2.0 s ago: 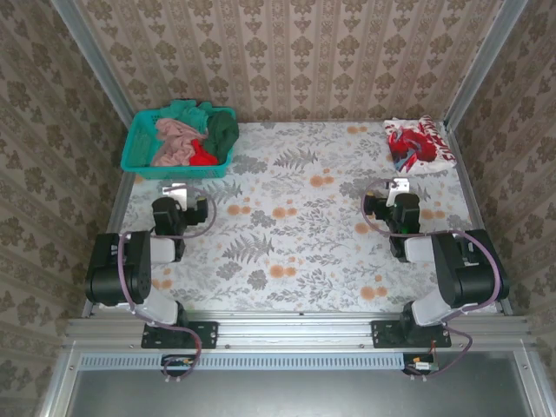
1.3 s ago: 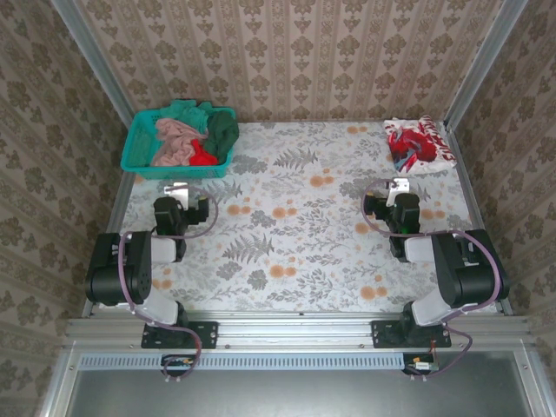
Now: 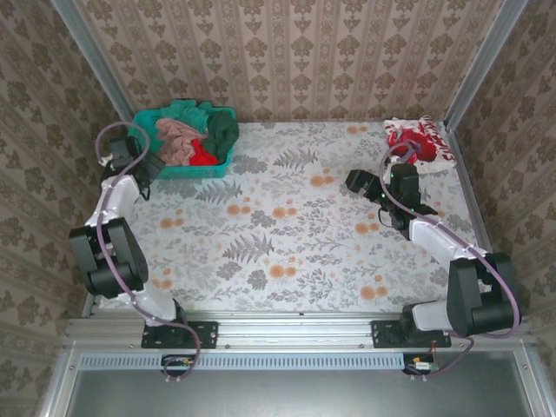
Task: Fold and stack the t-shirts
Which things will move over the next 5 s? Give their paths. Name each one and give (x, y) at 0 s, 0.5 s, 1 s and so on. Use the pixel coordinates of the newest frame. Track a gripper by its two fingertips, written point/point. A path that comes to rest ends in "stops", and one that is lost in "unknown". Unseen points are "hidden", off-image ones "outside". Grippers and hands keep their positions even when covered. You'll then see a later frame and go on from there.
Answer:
teal printed t-shirt: (188, 116) (196, 123) (220, 144) (225, 148) (220, 152) (212, 158) (205, 154) (191, 142) (179, 133) (174, 136) (174, 136)
teal plastic basket: (178, 144) (184, 149) (201, 164) (204, 167) (198, 168) (189, 170) (182, 165) (168, 153) (157, 144) stops
pink garment: (176, 142) (180, 147) (189, 161) (191, 164) (185, 164) (174, 164) (168, 159) (155, 145) (144, 134) stops
red garment: (202, 146) (203, 152) (205, 171) (206, 175) (199, 177) (188, 180) (181, 174) (168, 160) (157, 149) stops
dark green garment: (221, 136) (222, 147) (226, 180) (227, 187) (219, 189) (207, 192) (197, 187) (178, 175) (161, 165) (151, 166) (151, 166)
robot's left gripper: (136, 189)/(155, 166) (148, 176)/(155, 165) (155, 175)/(158, 171) (145, 169)/(166, 153) (184, 212)/(209, 199) (205, 230)/(228, 219) (185, 226)/(203, 214) (157, 218)/(178, 205) (143, 210)/(161, 200) (125, 212)/(142, 202) (115, 192)/(136, 180)
robot's right gripper: (351, 176)/(374, 185) (332, 179)/(357, 181) (324, 179)/(349, 180) (288, 179)/(309, 178) (264, 177)/(284, 178) (247, 199)/(266, 197) (299, 190)/(320, 190) (311, 195)/(333, 196) stops

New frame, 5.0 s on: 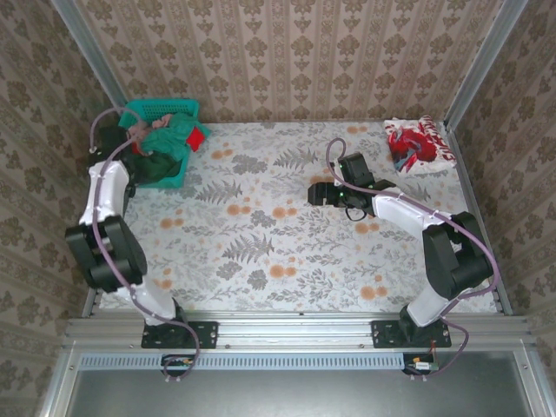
teal printed t-shirt: (174, 136) (170, 138) (170, 141) (170, 141) (170, 141) (170, 141) (170, 141) (170, 141) (178, 123) (235, 132) (291, 142)
robot's left gripper: (115, 193)/(135, 181) (198, 168)/(217, 163) (192, 173)/(209, 168) (193, 153)/(220, 148) (152, 147)/(172, 140) (154, 139)/(161, 135) (142, 144)/(162, 135) (155, 147)/(158, 146) (164, 97)/(166, 96) (236, 55)/(237, 55) (230, 88)/(237, 87)
robot's right gripper: (312, 195)/(334, 196) (312, 196)/(334, 196) (317, 196)/(340, 197) (316, 197)/(341, 197) (325, 196)/(351, 198) (326, 198)/(349, 198) (324, 198)/(347, 198) (327, 200)/(349, 200) (333, 189)/(360, 190) (325, 178)/(348, 175) (312, 177)/(334, 168)

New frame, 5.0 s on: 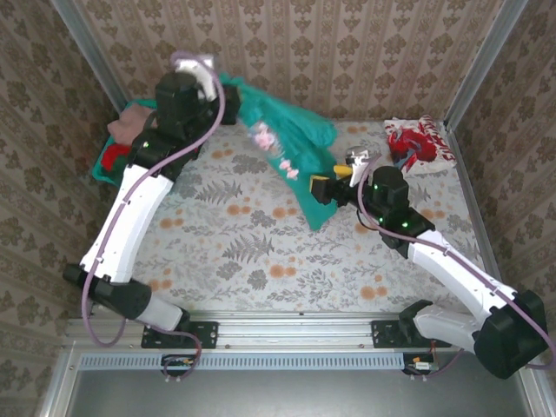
teal printed t-shirt: (291, 142) (280, 175) (269, 208) (272, 206) (274, 203) (276, 196) (277, 188) (275, 186) (270, 189) (266, 192) (266, 192)
robot's left gripper: (227, 90)/(235, 90) (197, 173)/(225, 168) (268, 188)/(287, 194) (280, 179)/(286, 181) (283, 175)/(283, 175) (186, 63)/(187, 63) (207, 157)/(208, 157) (188, 207)/(188, 207) (181, 213)/(197, 203) (186, 238)/(203, 229) (191, 235)/(202, 229)
robot's right gripper: (312, 177)/(334, 168) (324, 187)/(342, 186) (315, 207)/(327, 209) (311, 205)/(321, 207) (319, 202)/(320, 202) (380, 76)/(381, 76) (350, 65)/(351, 65) (301, 122)/(319, 119) (294, 190)/(314, 183) (275, 258)/(287, 251) (265, 249)/(276, 241)

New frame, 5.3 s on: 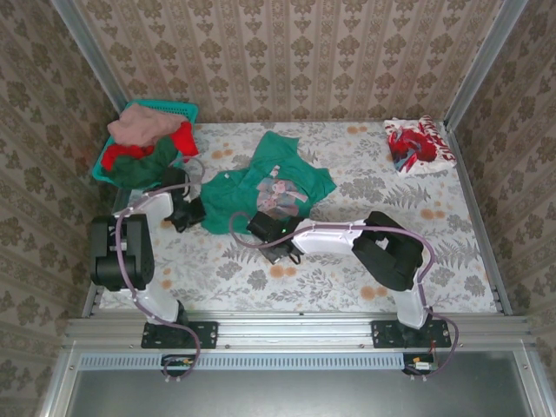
teal printed t-shirt: (266, 192) (265, 172) (266, 159) (271, 174) (274, 192) (276, 213) (277, 229) (275, 220) (272, 211) (271, 206) (271, 206)
robot's left gripper: (199, 221)/(199, 221) (182, 169)/(182, 169) (169, 78)/(169, 78) (178, 136)/(178, 136) (188, 253)/(197, 247) (186, 220)/(203, 210) (244, 181)/(257, 177) (246, 156)/(257, 152) (219, 149)/(242, 141) (234, 186)/(255, 180) (236, 174)/(256, 168)
robot's right gripper: (275, 246)/(276, 245) (325, 183)/(326, 183) (351, 80)/(352, 79) (364, 112)/(364, 112) (361, 212)/(370, 210) (313, 209)/(327, 206) (332, 198)/(345, 198) (332, 169)/(344, 170) (310, 170)/(325, 168) (288, 214)/(300, 210) (291, 205)/(292, 205)

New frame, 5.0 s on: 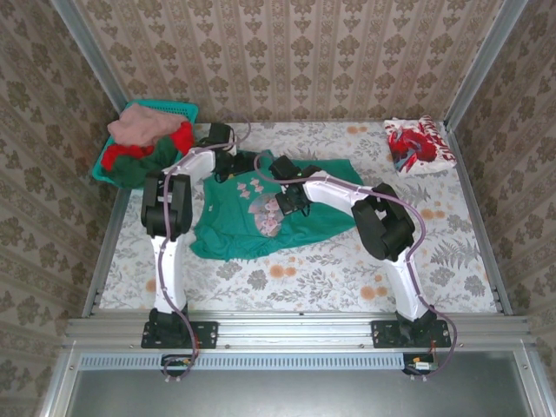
teal printed t-shirt: (271, 206) (278, 204) (281, 203) (281, 203) (281, 203) (281, 203) (283, 203) (287, 204) (289, 202) (290, 197) (290, 195)
robot's left gripper: (236, 174)/(256, 168) (235, 166)/(255, 157) (234, 164)/(255, 155) (211, 174)/(238, 166) (196, 232)/(223, 221) (196, 234)/(222, 224) (203, 243)/(217, 237) (215, 249)/(221, 247) (228, 251)/(229, 251) (226, 263)/(226, 263) (228, 263)/(247, 256)
robot's right gripper: (291, 205)/(292, 205) (316, 236)/(316, 236) (333, 265)/(349, 260) (321, 222)/(335, 220) (336, 218)/(342, 217) (350, 226)/(358, 225) (357, 231)/(365, 231) (323, 208)/(335, 206) (317, 193)/(329, 190) (329, 168)/(341, 165) (326, 176)/(342, 174)

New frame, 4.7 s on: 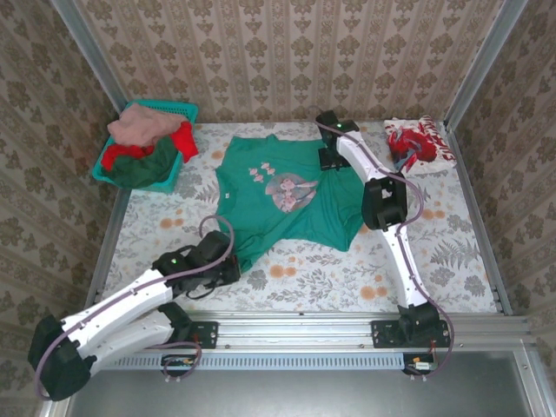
teal printed t-shirt: (289, 195) (291, 195) (291, 195) (288, 196) (283, 198) (279, 200) (279, 200) (279, 200) (290, 204) (291, 205) (288, 212)
robot's left gripper: (235, 272)/(236, 272) (224, 234)/(242, 225) (238, 201)/(251, 196) (221, 193)/(234, 188) (236, 223)/(254, 222) (248, 278)/(265, 281) (260, 287)/(273, 290) (230, 262)/(252, 258) (212, 237)/(235, 230) (229, 252)/(247, 251) (216, 265)/(240, 260)
robot's right gripper: (329, 167)/(343, 165) (322, 192)/(338, 190) (327, 242)/(343, 241) (352, 247)/(370, 248) (325, 225)/(342, 223) (344, 223)/(360, 224) (353, 221)/(370, 223) (323, 227)/(338, 227) (346, 232)/(362, 235) (335, 219)/(353, 220) (333, 183)/(350, 184)

